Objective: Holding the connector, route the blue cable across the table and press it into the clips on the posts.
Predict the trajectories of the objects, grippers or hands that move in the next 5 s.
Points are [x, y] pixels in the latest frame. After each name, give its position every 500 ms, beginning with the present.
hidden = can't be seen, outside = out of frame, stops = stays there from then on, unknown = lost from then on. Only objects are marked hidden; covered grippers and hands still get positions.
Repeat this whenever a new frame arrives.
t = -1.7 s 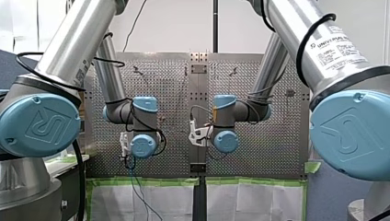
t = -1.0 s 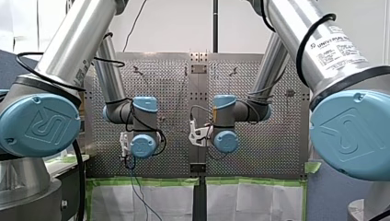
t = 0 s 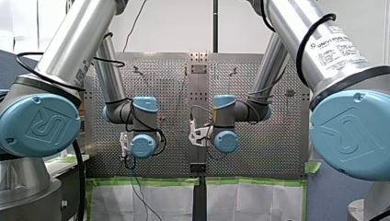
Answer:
blue cable with connector: [143, 190] [143, 190] [143, 190] [143, 189] [144, 189] [144, 186] [143, 181] [143, 177] [141, 167] [138, 161] [135, 155]
robot's left gripper: [159, 133] [159, 133] [159, 133] [160, 131] [160, 131] [160, 131] [157, 131] [153, 122] [147, 105] [134, 91] [134, 77]
robot's right gripper: [208, 132] [208, 132] [208, 132] [208, 132] [208, 132] [210, 149] [209, 147] [200, 126] [193, 99] [189, 86] [181, 84]

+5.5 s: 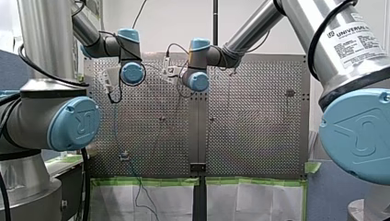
robot's left gripper: [130, 71] [125, 70] [124, 69] [124, 73] [124, 74] [124, 74] [123, 78] [123, 83] [124, 82] [124, 80] [133, 66]
robot's right gripper: [175, 74] [170, 75] [168, 75] [167, 70] [168, 68] [170, 65] [171, 67] [171, 77] [171, 79] [172, 80] [173, 82]

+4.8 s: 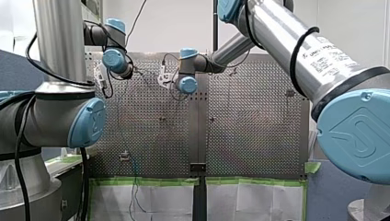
blue cable with connector: [132, 148] [132, 148] [132, 148] [132, 148] [132, 148] [132, 148] [132, 148] [137, 147] [140, 145] [142, 138] [143, 132]
robot's left gripper: [128, 72] [140, 64] [146, 65] [146, 69] [148, 69] [148, 70] [146, 71] [146, 80] [145, 91] [146, 105] [148, 117]
robot's right gripper: [172, 81] [173, 81] [173, 81] [175, 82] [176, 82] [176, 82] [176, 83] [177, 94] [182, 108] [182, 114] [182, 118]

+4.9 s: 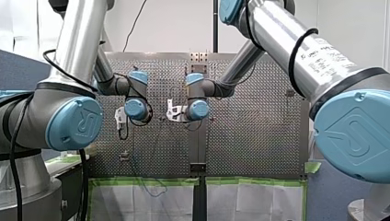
blue cable with connector: [143, 133] [144, 129] [145, 128] [145, 128] stops
robot's left gripper: [148, 115] [150, 122] [151, 120] [153, 119] [152, 119] [151, 112] [149, 114] [147, 126] [153, 121] [160, 122] [172, 117]
robot's right gripper: [182, 118] [185, 122] [192, 124] [192, 122] [197, 120] [201, 117] [202, 117] [198, 120] [199, 124] stops

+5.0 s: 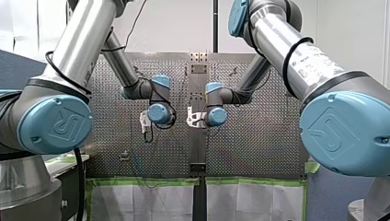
blue cable with connector: [148, 127] [148, 127] [148, 128] [148, 127] [149, 123] [150, 118] [151, 112] [152, 107] stops
robot's left gripper: [172, 117] [174, 120] [175, 123] [175, 121] [175, 108] [173, 96] [171, 83] [171, 77] [171, 72] [172, 73] [173, 74]
robot's right gripper: [201, 124] [200, 124] [201, 124] [200, 122] [201, 110] [202, 94] [204, 79] [209, 60] [210, 66] [214, 68] [219, 71]

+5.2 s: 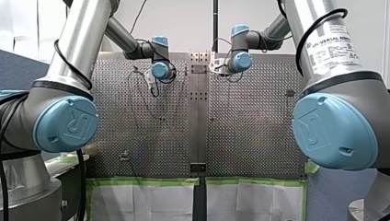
robot's left gripper: [173, 72] [173, 76] [172, 78] [170, 72] [173, 66] [181, 59] [188, 62] [191, 62] [196, 65] [198, 68] [200, 70]

